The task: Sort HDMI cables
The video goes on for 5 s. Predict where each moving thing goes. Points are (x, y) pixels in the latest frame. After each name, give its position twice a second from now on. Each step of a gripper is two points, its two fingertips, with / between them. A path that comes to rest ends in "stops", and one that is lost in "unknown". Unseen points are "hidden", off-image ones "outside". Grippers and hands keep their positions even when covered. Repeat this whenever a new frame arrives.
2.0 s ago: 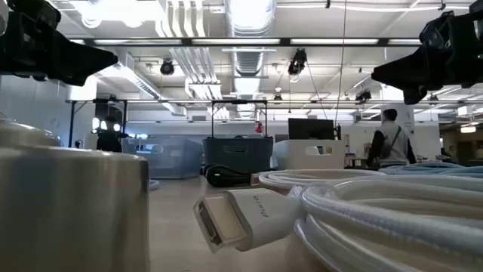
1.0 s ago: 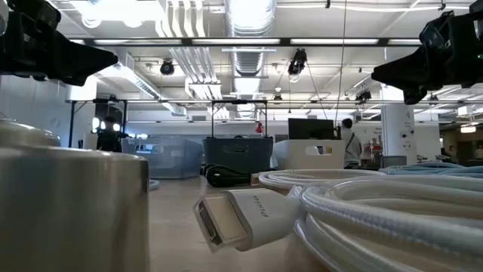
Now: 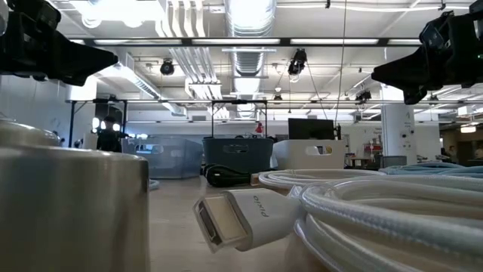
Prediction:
robot's left gripper: (115, 67)/(112, 65) (115, 67)/(112, 65) (115, 67)/(112, 65) (115, 67)/(112, 65) (115, 67)/(112, 65) (115, 67)/(112, 65) (116, 67)/(113, 67) (116, 65)/(113, 61) (117, 46)/(114, 40) (122, 31)/(121, 25) (129, 80)/(129, 73)
robot's right gripper: (374, 73)/(372, 77) (374, 73)/(372, 77) (374, 73)/(372, 76) (374, 73)/(372, 77) (374, 73)/(372, 76) (374, 72)/(372, 76) (373, 72)/(372, 75) (374, 68)/(371, 72) (380, 44)/(374, 54) (374, 1)/(366, 12) (325, 52)/(321, 59)

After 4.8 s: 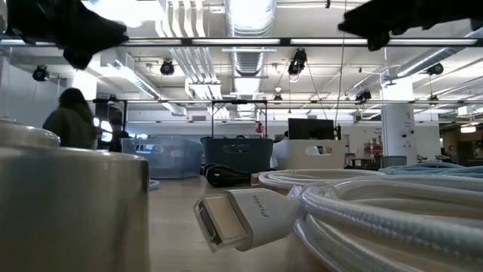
coiled light blue HDMI cable: (127, 184) (127, 184) (127, 184) (130, 181) (154, 146) (174, 112) (172, 114) (165, 134) (166, 149) (166, 159) (166, 159)
coiled black HDMI cable: (235, 176) (235, 176) (235, 176) (235, 176) (241, 175) (245, 175) stops
robot's left gripper: (130, 50)/(130, 43) (120, 111)/(119, 104) (134, 134)/(136, 134) (124, 169)/(126, 173) (147, 151)/(147, 152) (171, 77)/(174, 79) (150, 98)/(153, 101) (151, 117)/(154, 120) (154, 112)/(163, 122) (171, 88)/(181, 98) (180, 82)/(190, 90)
robot's right gripper: (340, 23)/(335, 32) (309, 53)/(307, 60) (295, 63)/(294, 68) (292, 98)/(292, 101) (293, 120)/(293, 122) (292, 107)/(292, 109) (292, 108)/(292, 110) (292, 108)/(292, 110) (292, 107)/(290, 108) (299, 112)/(297, 113) (364, 143)/(368, 142)

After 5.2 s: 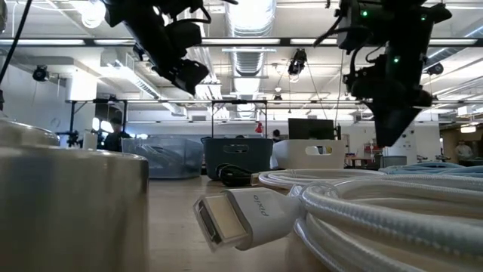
coiled light blue HDMI cable: (423, 171) (423, 171) (423, 170) (414, 170) (387, 162) (357, 134) (334, 99) (298, 91) (288, 82) (286, 78) (284, 75)
white plastic bin: (309, 158) (309, 158) (309, 158) (309, 158) (306, 158) (300, 159) stops
robot's left gripper: (182, 82)/(191, 88) (185, 85)/(194, 91) (186, 88)/(196, 93) (185, 90)/(195, 95) (190, 104)/(201, 105) (216, 100)/(226, 94) (221, 95)/(232, 88) (241, 95)/(250, 84) (258, 78)/(264, 65) (268, 67)/(271, 53) (271, 63)/(273, 52)
robot's right gripper: (382, 147)/(389, 146) (400, 163)/(410, 162) (391, 178)/(400, 178) (390, 182)/(395, 182) (365, 157)/(365, 158) (354, 132)/(355, 132) (338, 90)/(338, 91) (297, 88)/(297, 88) (286, 83)/(286, 83) (282, 75)/(281, 75) (282, 76)/(282, 76)

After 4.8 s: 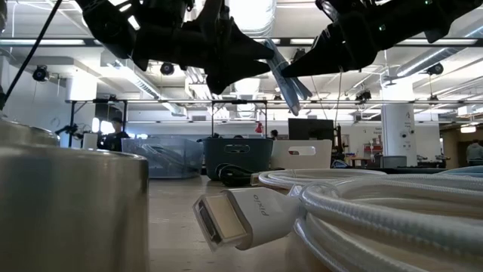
coiled light blue HDMI cable: (285, 76) (282, 73) (281, 70) (275, 68) (254, 72) (187, 75) (182, 104) (178, 122) (175, 133) (173, 143) (171, 152)
robot's left gripper: (270, 66)/(272, 54) (272, 55)/(274, 44) (273, 47)/(274, 41) (272, 55)/(272, 52) (252, 56)/(254, 53) (188, 69)/(190, 68) (185, 95)/(186, 93) (176, 107)/(177, 105) (175, 116)/(176, 111) (169, 127)/(172, 121) (160, 134)/(164, 126)
robot's right gripper: (282, 75)/(282, 75) (278, 67)/(278, 67) (278, 67)/(278, 67) (278, 66)/(278, 70) (291, 34)/(290, 39) (305, 49)/(302, 55) stops

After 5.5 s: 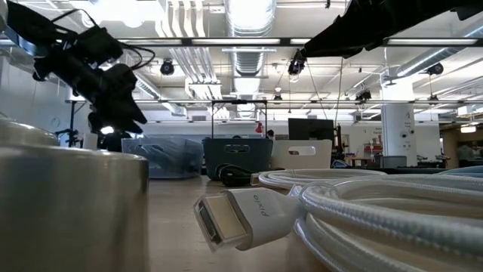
robot's left gripper: (139, 127)/(143, 119) (154, 51)/(151, 36) (165, 25)/(159, 11) (189, 31)/(183, 17) (231, 21)/(226, 7) (258, 30)/(255, 16) (257, 26)/(254, 11) (254, 38)/(251, 25) stops
robot's right gripper: (305, 50)/(302, 54) (305, 50)/(302, 54) (305, 50)/(302, 54) (305, 50)/(302, 54) (305, 50)/(302, 54) (305, 50)/(302, 54) (305, 50)/(302, 54) (308, 56)/(305, 62) (359, 92)/(352, 98) (433, 163)/(420, 162) (477, 197)/(456, 194)

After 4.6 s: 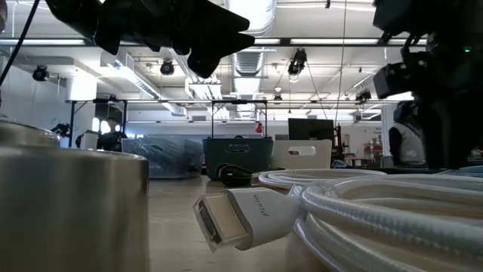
coiled light blue HDMI cable: (472, 176) (467, 174) (437, 158) (375, 122) (311, 92) (312, 105) (312, 104) (312, 104) (312, 104) (296, 96) (283, 95)
robot's left gripper: (254, 40)/(250, 26) (254, 41)/(250, 27) (254, 43)/(251, 29) (257, 43)/(258, 29) (270, 62)/(276, 48) (273, 73)/(281, 62) (266, 83)/(274, 73) (268, 81)/(276, 71) (272, 78)/(279, 66) (275, 79)/(281, 67) (274, 81)/(279, 73)
robot's right gripper: (453, 169)/(437, 170) (481, 205)/(459, 201) (436, 181)/(435, 181) (341, 99)/(341, 99) (307, 72)/(307, 72) (307, 79)/(307, 79) (307, 79)/(307, 78) (305, 79)/(305, 79) (305, 79)/(305, 79) (295, 70)/(295, 70) (292, 71)/(292, 71)

